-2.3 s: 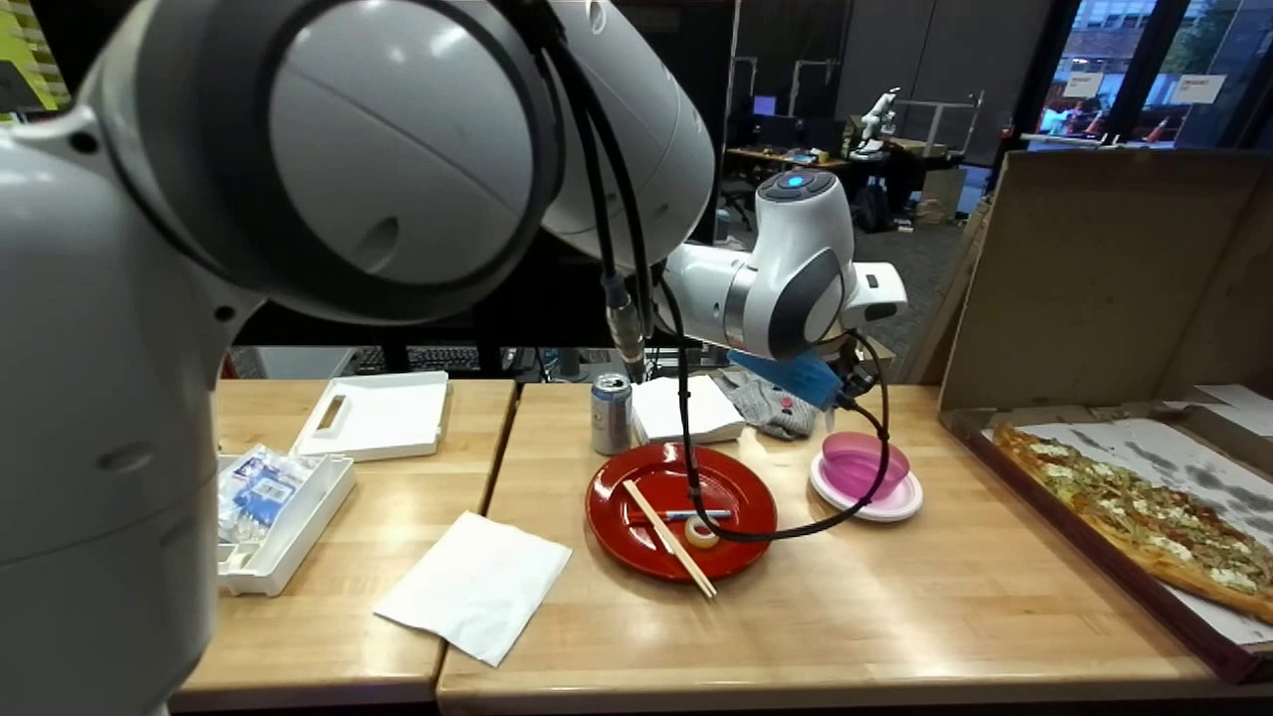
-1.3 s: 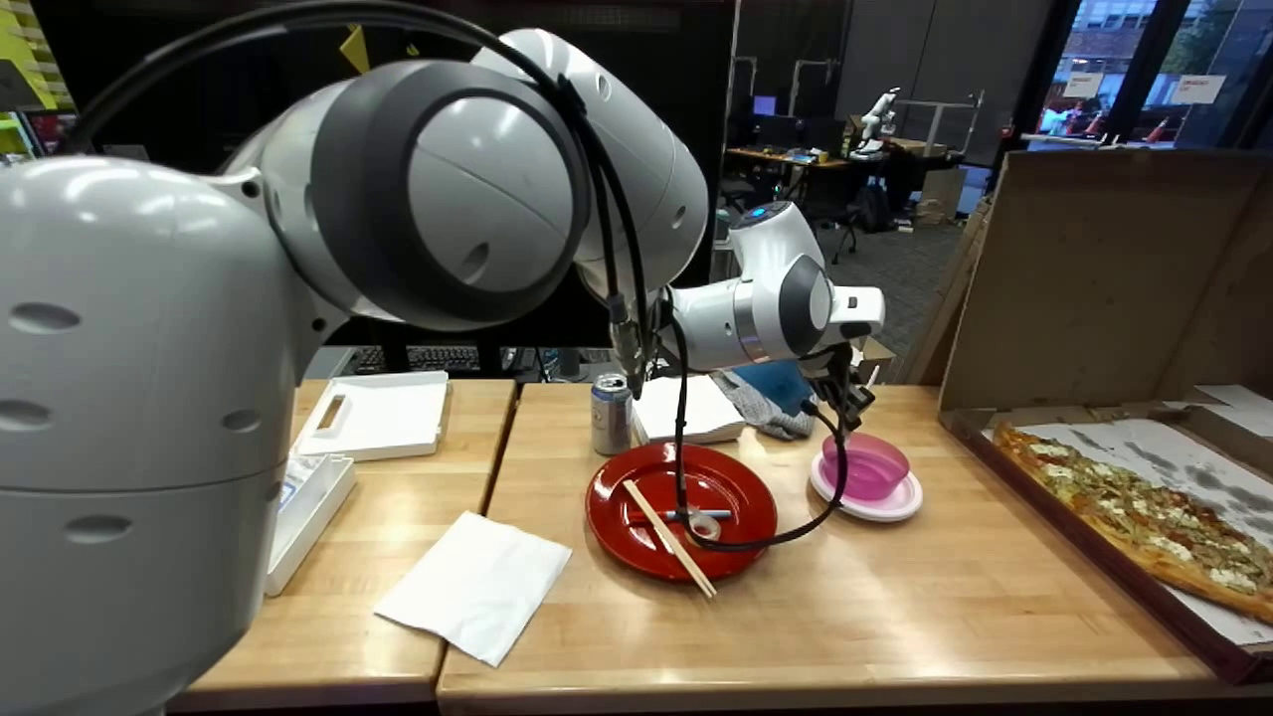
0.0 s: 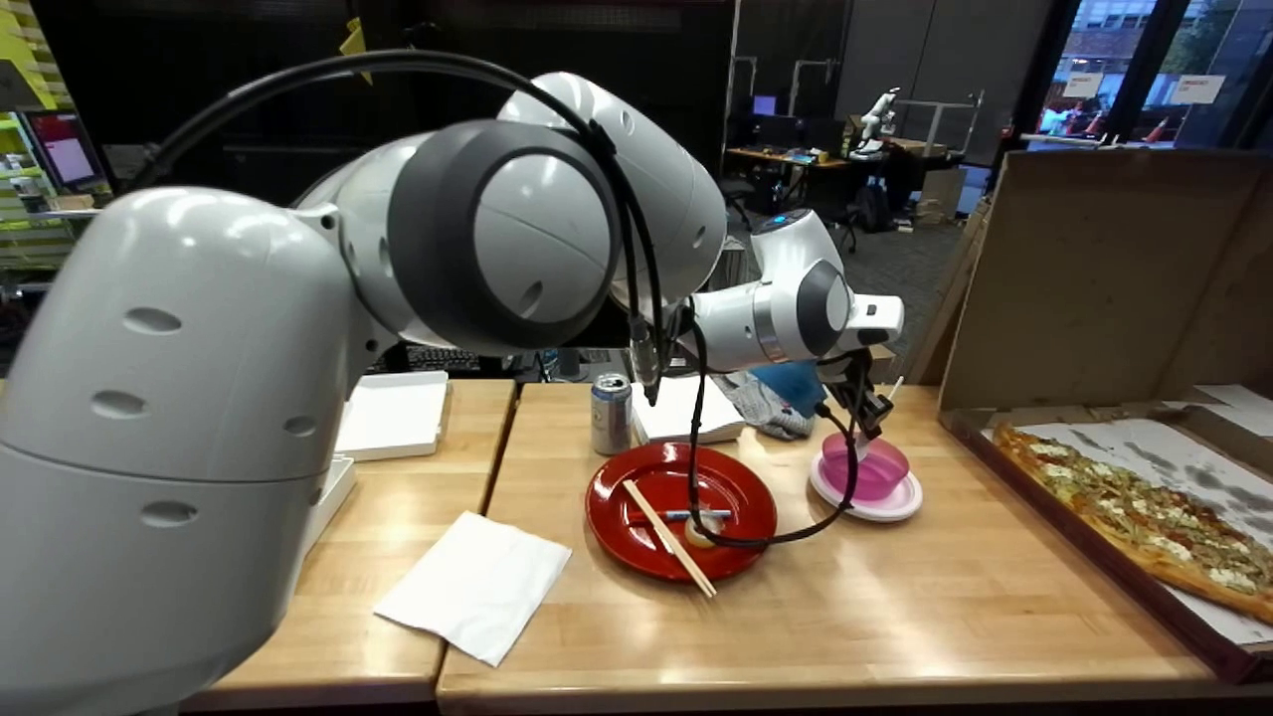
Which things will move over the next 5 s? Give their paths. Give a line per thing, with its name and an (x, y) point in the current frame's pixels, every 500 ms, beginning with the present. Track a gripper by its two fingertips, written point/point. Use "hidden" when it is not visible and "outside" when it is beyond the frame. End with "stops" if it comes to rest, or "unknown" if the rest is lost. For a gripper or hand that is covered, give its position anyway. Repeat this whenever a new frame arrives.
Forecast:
white plastic fork: (881, 406) (887, 421) (887, 443) (878, 447) stops
gripper: (874, 434)/(872, 433) (879, 446)/(877, 444) (886, 459)/(872, 447) (896, 456)/(864, 430) (899, 446)/(862, 415) (894, 393)/(848, 367) (844, 383)/(785, 372) (812, 415)/(744, 423) (765, 443)/(697, 470) (752, 450)/(686, 481) (726, 452)/(664, 485)

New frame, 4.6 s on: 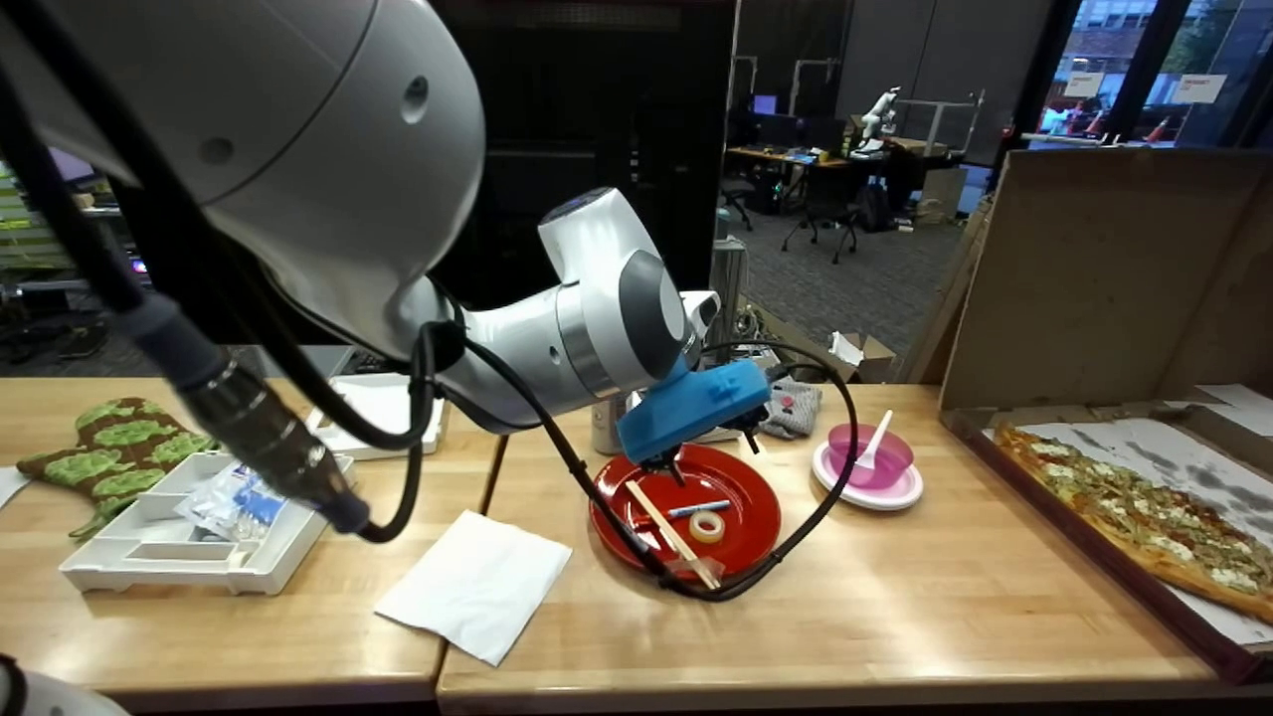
gripper: (752, 450)/(686, 481) (716, 453)/(656, 488) (672, 469)/(624, 510) (650, 491)/(611, 534) (648, 501)/(604, 540) (659, 500)/(609, 534) (667, 498)/(615, 530) (679, 505)/(626, 535) (680, 513)/(632, 540) (673, 516)/(648, 530) (665, 521)/(665, 521)

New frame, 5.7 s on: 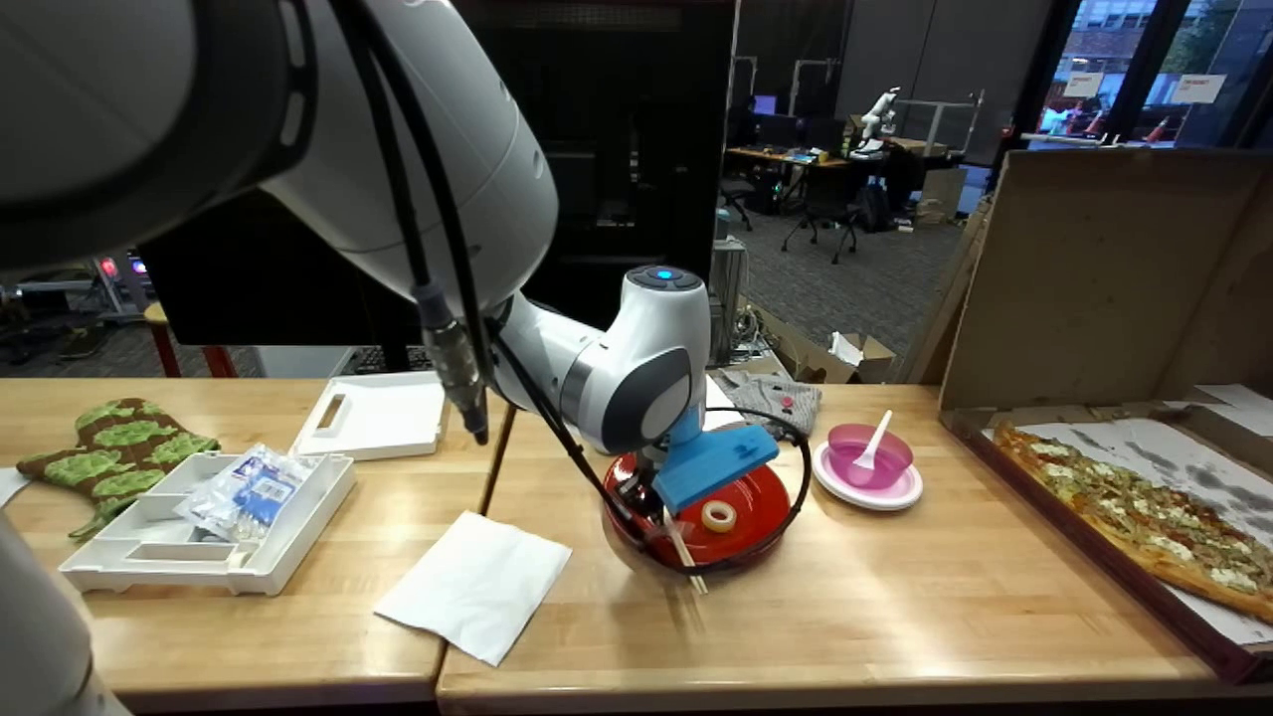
wooden chopsticks: (674, 533) (674, 533) (674, 533) (674, 533) (674, 533) (674, 533) (683, 527) (696, 519) stops
gripper: (673, 516)/(659, 524) (686, 505)/(645, 529) (692, 493)/(640, 523) (683, 487)/(631, 516) (680, 497)/(630, 524) (681, 501)/(635, 526) (674, 505)/(645, 521) (661, 513)/(660, 513) (661, 513)/(660, 513) (668, 505)/(668, 506) (683, 484)/(671, 493)

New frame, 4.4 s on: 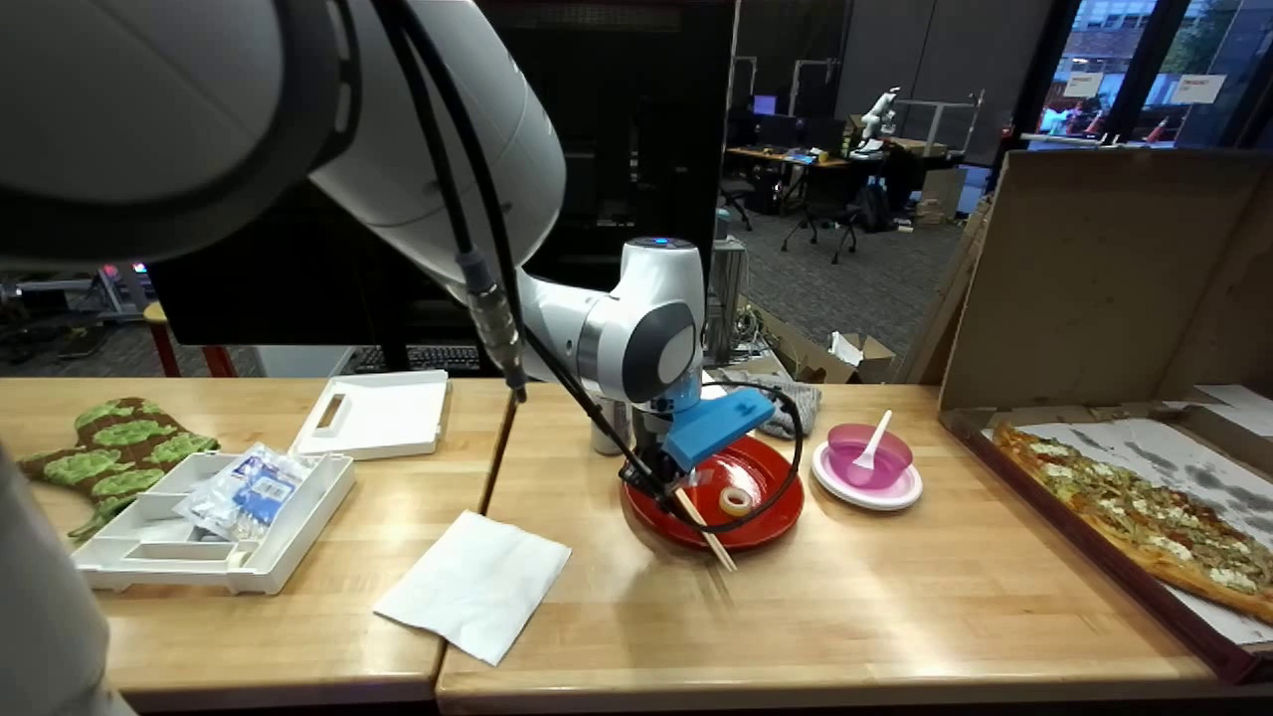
gripper: (666, 510)/(665, 510) (680, 486)/(673, 491) (692, 475)/(660, 498) (639, 462)/(593, 488) (600, 437)/(552, 458) (624, 445)/(573, 461) (667, 465)/(614, 479) (693, 470)/(641, 485) (706, 467)/(653, 484) (706, 474)/(654, 493) (708, 479)/(657, 502)

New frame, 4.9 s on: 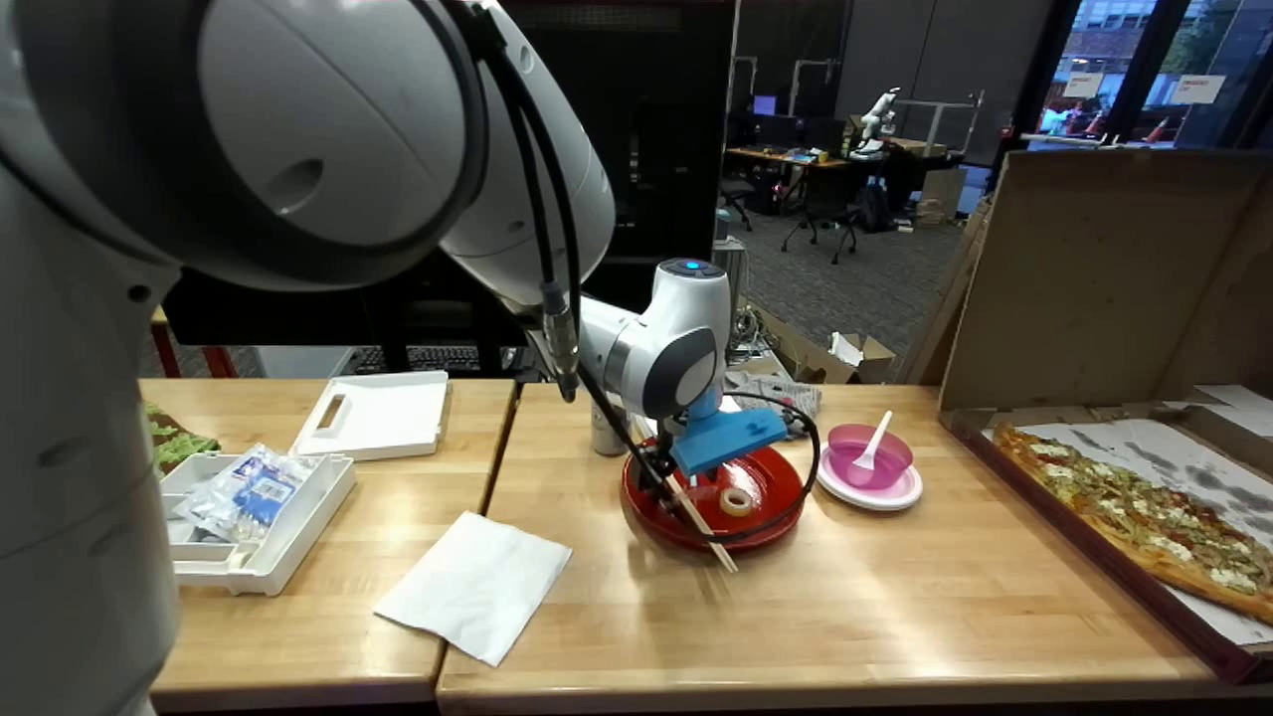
wooden chopsticks: (698, 519) (700, 517) (704, 517) (714, 510) (728, 504) (750, 508) (776, 523) (805, 543) (837, 569) (827, 581) (820, 579)
gripper: (708, 480)/(656, 501) (707, 480)/(660, 502) (694, 490)/(677, 499) (691, 486)/(688, 487) (697, 473)/(694, 474) (721, 474)/(718, 475) (759, 496)/(755, 496) (804, 533)/(799, 533) (828, 531)/(823, 531) (850, 504)/(826, 504) (839, 466)/(785, 474)

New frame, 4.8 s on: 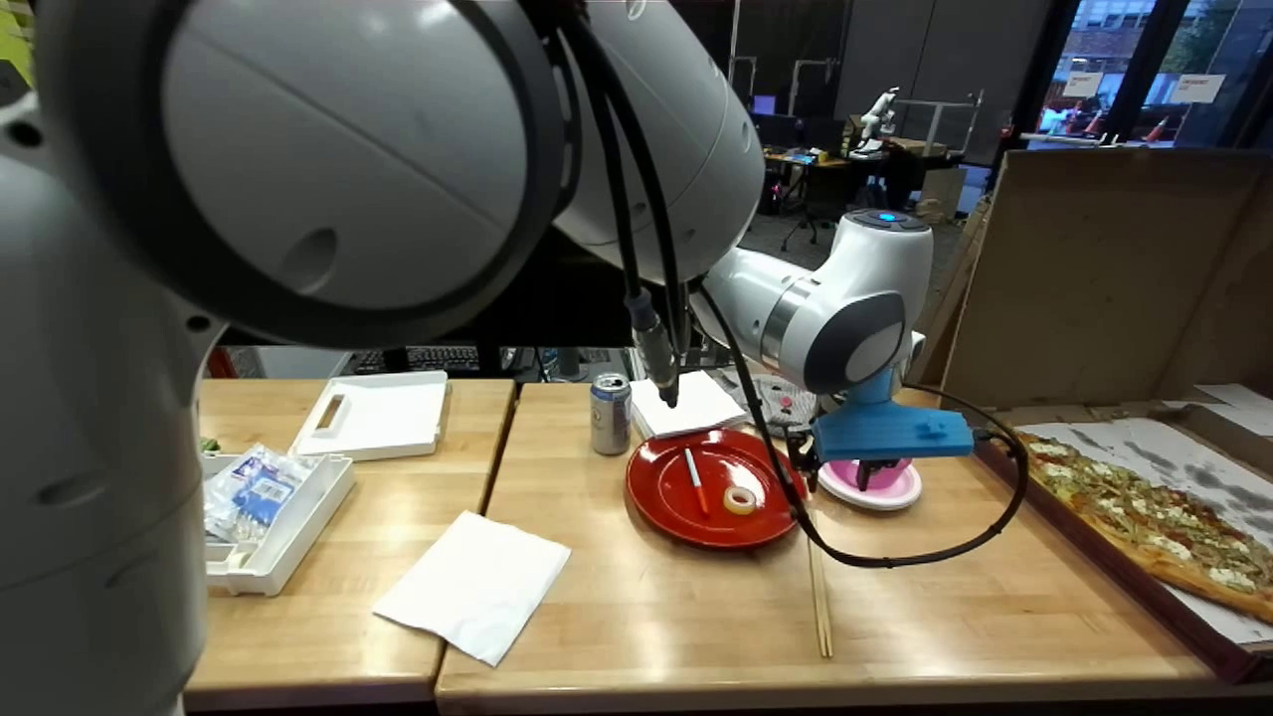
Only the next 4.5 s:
gripper: (858, 486)/(812, 488) (776, 441)/(721, 460) (704, 440)/(659, 467) (681, 454)/(637, 481) (691, 461)/(645, 486) (735, 477)/(683, 500) (755, 477)/(705, 502) (775, 477)/(726, 502) (775, 478)/(727, 505) (763, 479)/(721, 510)

